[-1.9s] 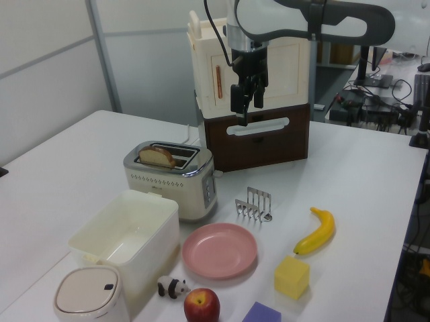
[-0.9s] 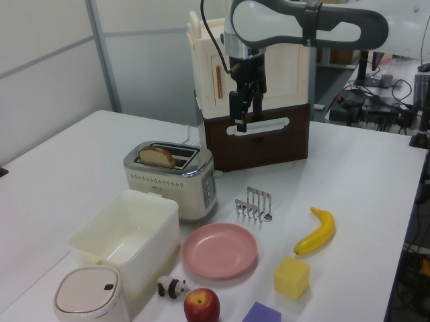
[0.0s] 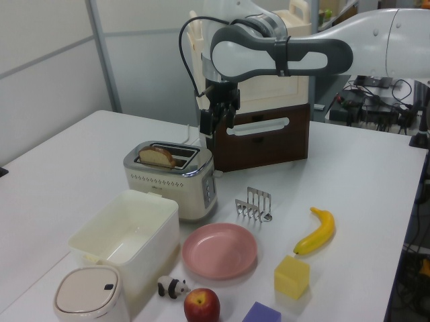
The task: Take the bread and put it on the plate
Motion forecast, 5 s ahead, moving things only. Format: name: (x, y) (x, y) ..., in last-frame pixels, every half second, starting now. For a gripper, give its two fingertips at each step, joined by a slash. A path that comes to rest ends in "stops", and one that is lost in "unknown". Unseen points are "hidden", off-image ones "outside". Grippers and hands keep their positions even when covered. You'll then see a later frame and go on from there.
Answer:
gripper: (229, 128)/(211, 144) (219, 122)/(202, 137) (207, 127)/(190, 144) (204, 129)/(185, 145) (202, 127)/(184, 144) (190, 120)/(171, 138) (181, 137)/(164, 156) (179, 142)/(163, 162) (182, 141)/(166, 160) (187, 143)/(170, 161) (183, 140)/(166, 158)

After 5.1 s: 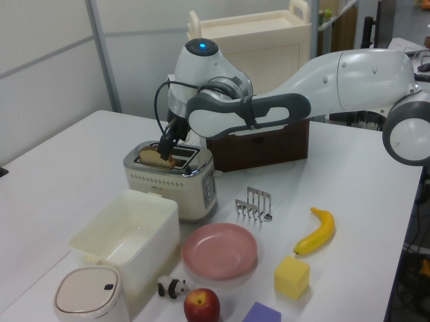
slice of bread: (159, 170) (159, 170) (160, 167) (161, 165) (159, 158) (156, 145) (153, 122) (159, 109) (183, 120) (211, 141) (228, 162)
gripper: (181, 140)/(165, 158) (177, 140)/(161, 159) (174, 148)/(163, 161) (169, 153)/(167, 156) (167, 152)/(166, 154) (162, 133)/(160, 135) (160, 111)/(158, 113) (168, 97)/(165, 99) (188, 107)/(186, 109) (212, 123)/(211, 125) (230, 139)/(229, 142)

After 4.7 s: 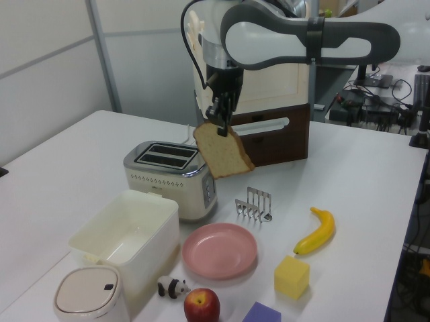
slice of bread: (222, 151) (232, 169) (232, 186) (232, 193) (235, 193) (237, 202) (240, 213) (241, 229) (229, 254) stops
gripper: (224, 132)/(222, 134) (233, 149)/(231, 152) (230, 169)/(228, 171) (230, 175)/(229, 178) (233, 175)/(232, 178) (236, 178)/(234, 181) (239, 171)/(230, 186) (240, 165)/(227, 187) (240, 164)/(227, 186) (241, 143)/(227, 165) (252, 129)/(237, 150)

